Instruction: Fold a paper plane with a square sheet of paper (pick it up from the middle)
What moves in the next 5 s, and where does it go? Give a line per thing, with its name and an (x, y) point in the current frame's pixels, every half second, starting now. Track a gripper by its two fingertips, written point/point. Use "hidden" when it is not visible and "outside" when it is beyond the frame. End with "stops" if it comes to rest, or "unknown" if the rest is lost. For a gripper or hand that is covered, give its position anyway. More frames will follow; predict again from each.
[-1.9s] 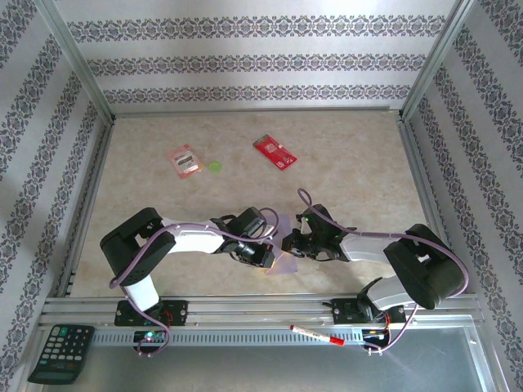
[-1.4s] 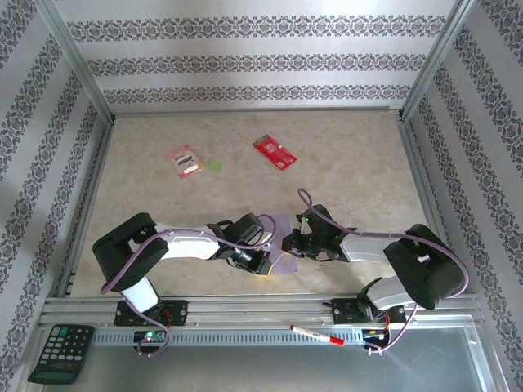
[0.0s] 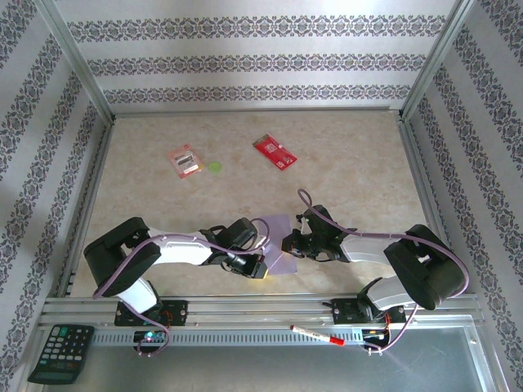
robot's right gripper: (282, 249)/(282, 249) (282, 249)/(282, 249) (282, 249)/(282, 249) (283, 250)/(285, 251) (276, 262)/(276, 262) (273, 262)/(273, 262) (274, 258)/(274, 258) (270, 260)/(270, 260) (276, 253)/(276, 253) (283, 246)/(283, 246) (293, 235)/(293, 235)

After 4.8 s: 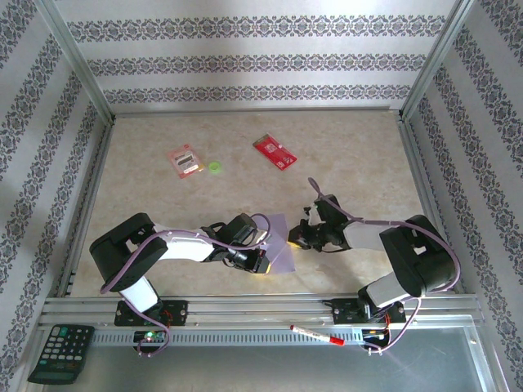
robot's left gripper: (267, 271)/(267, 271) (267, 271)/(267, 271) (268, 269)/(268, 269) (279, 258)/(279, 258) (276, 263)/(276, 263) (263, 271)/(263, 271) (270, 247)/(270, 247) (268, 252)/(268, 252) stops
robot's right gripper: (288, 241)/(288, 241) (283, 239)/(283, 239) (282, 246)/(282, 246) (283, 246)/(283, 246) (283, 246)/(283, 246) (283, 246)/(283, 246) (283, 241)/(284, 241) (291, 260)/(297, 262) (291, 267)/(297, 270) stops

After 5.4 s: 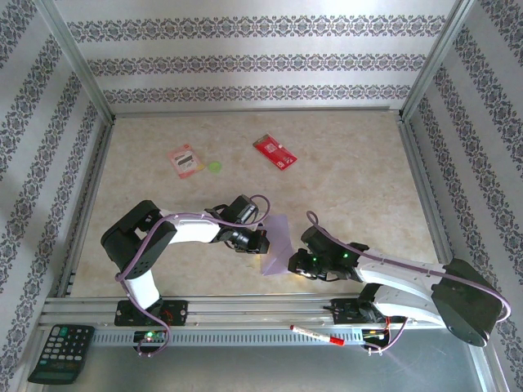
folded lavender paper: (276, 244) (276, 244) (276, 244) (276, 244) (276, 244) (276, 244) (276, 244) (276, 243) (288, 233) (307, 221) (294, 229)
robot's left gripper: (268, 252)/(268, 252) (268, 252)/(268, 252) (268, 252)/(268, 252) (268, 252)/(268, 252) (268, 252)/(268, 252) (268, 252)/(268, 252) (268, 252)/(268, 252) (268, 252)/(268, 252) (262, 233)/(275, 234) (209, 199)/(225, 192) (230, 222)/(240, 217)
robot's right gripper: (290, 268)/(294, 270) (283, 260)/(288, 262) (289, 264)/(295, 266) (288, 265)/(294, 267) (280, 262)/(286, 263) (279, 256)/(288, 259) (281, 260)/(287, 263) (288, 260)/(288, 260) (295, 242)/(295, 242) (288, 243)/(288, 243) (266, 268)/(266, 268)

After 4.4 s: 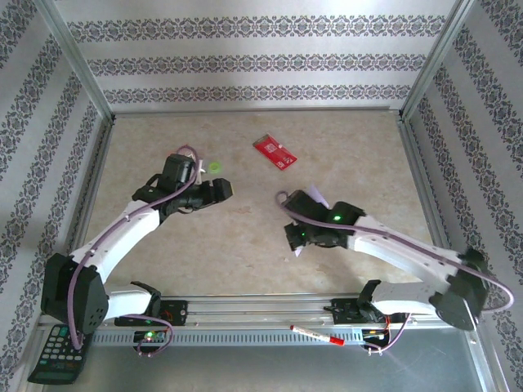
folded lavender paper: (310, 219) (297, 227) (284, 236) (271, 244) stops
robot's left gripper: (215, 198)/(232, 192) (224, 220)/(235, 213) (255, 225)/(261, 222) (260, 229)/(265, 227) stops
robot's right gripper: (294, 233)/(294, 233) (268, 267)/(268, 267) (262, 267)/(262, 267) (263, 262)/(264, 262) (265, 257)/(267, 256) (266, 256)/(271, 254) (269, 252)/(270, 251) (274, 250)/(275, 250) stops

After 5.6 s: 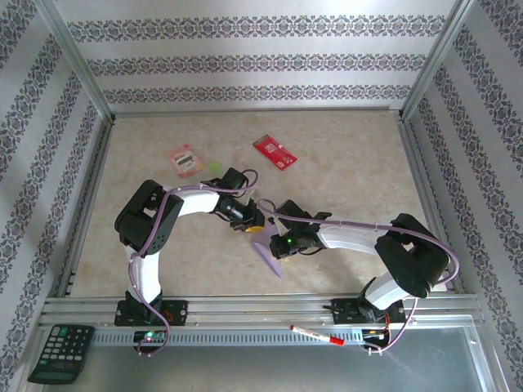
folded lavender paper: (271, 244) (271, 244) (271, 244) (271, 244) (271, 244) (270, 244) (268, 240) (266, 232) stops
robot's left gripper: (261, 230)/(265, 229) (261, 230)/(265, 229) (261, 230)/(265, 229) (261, 229)/(265, 228) (263, 222)/(267, 220) (261, 240)/(261, 240) (257, 251)/(257, 250) (258, 247)/(258, 247) (267, 251)/(267, 251) (270, 253)/(270, 253) (269, 256)/(269, 256)
robot's right gripper: (274, 252)/(275, 252) (274, 252)/(274, 252) (273, 252)/(273, 252) (273, 252)/(273, 252) (274, 252)/(274, 252) (274, 252)/(274, 252) (273, 251)/(273, 251) (268, 237)/(268, 237) stops

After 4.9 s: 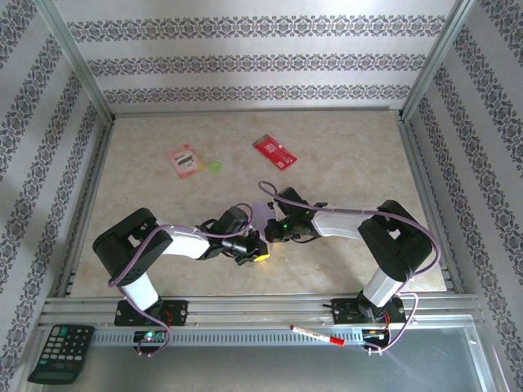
robot's left gripper: (269, 255)/(269, 255) (270, 256)/(270, 256) (271, 258)/(271, 258) (271, 259)/(271, 259) (271, 262)/(271, 262) (271, 256)/(271, 256) (269, 255)/(269, 255) (265, 251)/(265, 251) (260, 239)/(260, 239) (258, 239)/(259, 239) (256, 237)/(256, 237)

